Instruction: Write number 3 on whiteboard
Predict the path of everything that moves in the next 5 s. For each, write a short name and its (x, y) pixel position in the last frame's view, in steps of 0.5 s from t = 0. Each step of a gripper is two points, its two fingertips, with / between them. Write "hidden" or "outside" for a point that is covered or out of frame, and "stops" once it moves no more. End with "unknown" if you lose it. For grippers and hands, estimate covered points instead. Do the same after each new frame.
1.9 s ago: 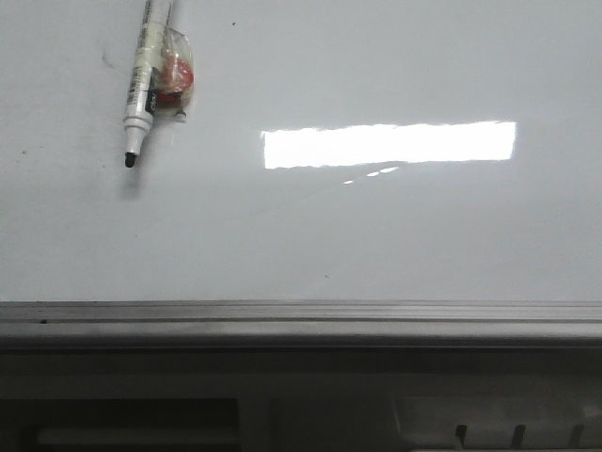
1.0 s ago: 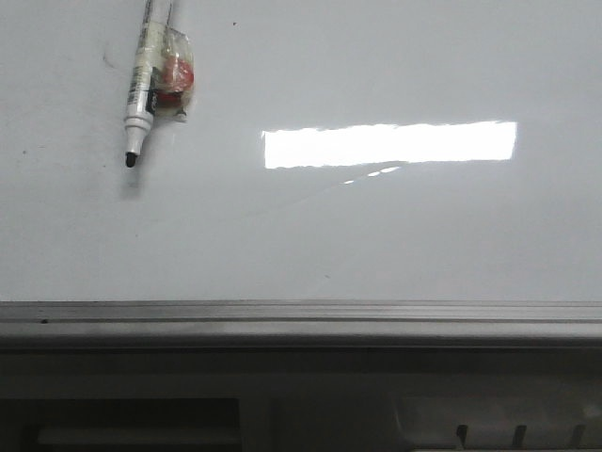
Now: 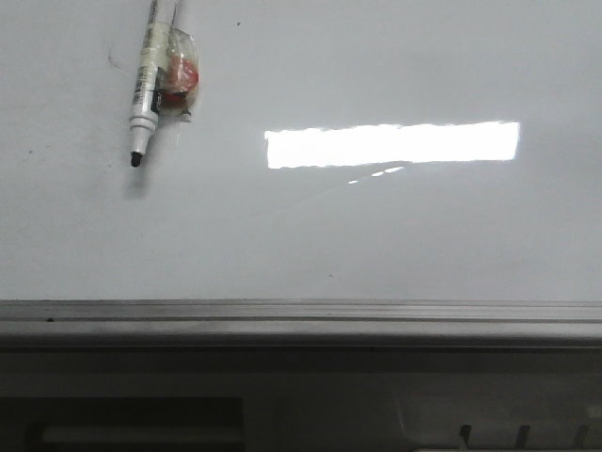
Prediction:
white marker with taped red magnet: (156, 70) (156, 70) (160, 60) (173, 24) hidden hidden hidden (211, 5) (284, 8) (287, 37) (310, 52)
left gripper: outside (44, 53)/(51, 22) (164, 99)/(162, 63) (175, 62)/(172, 24) outside outside outside outside outside outside outside
right gripper: outside outside outside outside outside outside outside outside outside (273, 15)/(305, 14) (300, 23)/(332, 22)

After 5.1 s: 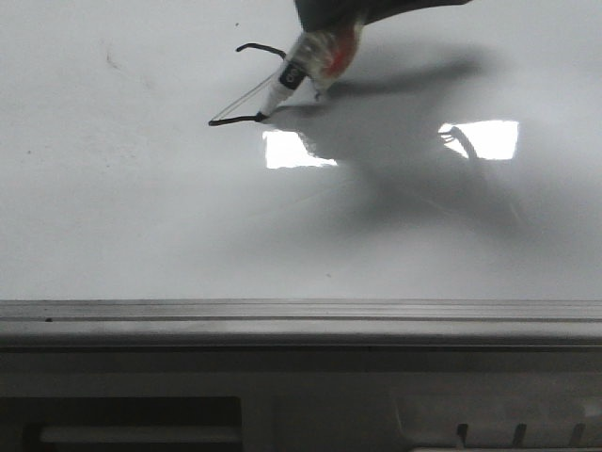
white marker with taped red magnet: (317, 54) (266, 155) (241, 151) hidden hidden hidden hidden hidden hidden (143, 37) (148, 43)
right gripper: (307, 25)/(339, 24) (248, 129)/(286, 122) (219, 122)/(261, 116) outside outside outside outside outside outside outside outside

